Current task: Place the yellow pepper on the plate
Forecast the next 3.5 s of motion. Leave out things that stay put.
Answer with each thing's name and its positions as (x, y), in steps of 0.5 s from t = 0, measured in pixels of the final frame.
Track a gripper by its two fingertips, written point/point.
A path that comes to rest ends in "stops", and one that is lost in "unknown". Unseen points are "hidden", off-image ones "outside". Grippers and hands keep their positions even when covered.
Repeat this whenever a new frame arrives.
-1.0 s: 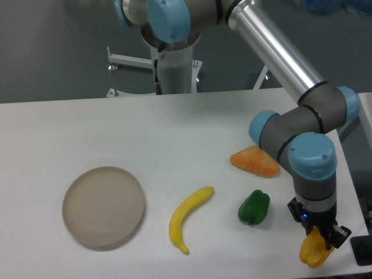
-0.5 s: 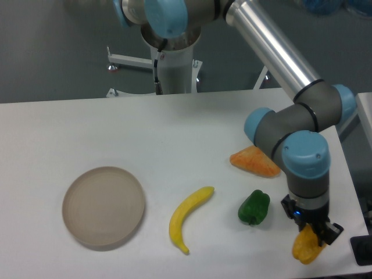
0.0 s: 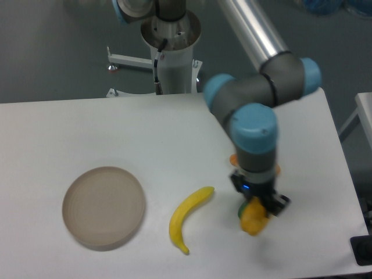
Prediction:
yellow pepper: (255, 216) (176, 192) (122, 189) (98, 192) (95, 196) stops
gripper: (269, 214)/(255, 204) (187, 186)/(173, 178) (124, 180)/(110, 175) (100, 189)/(86, 184) (101, 192)/(88, 187) (108, 193)/(79, 183) (158, 195)/(128, 183) (218, 197)/(190, 179)

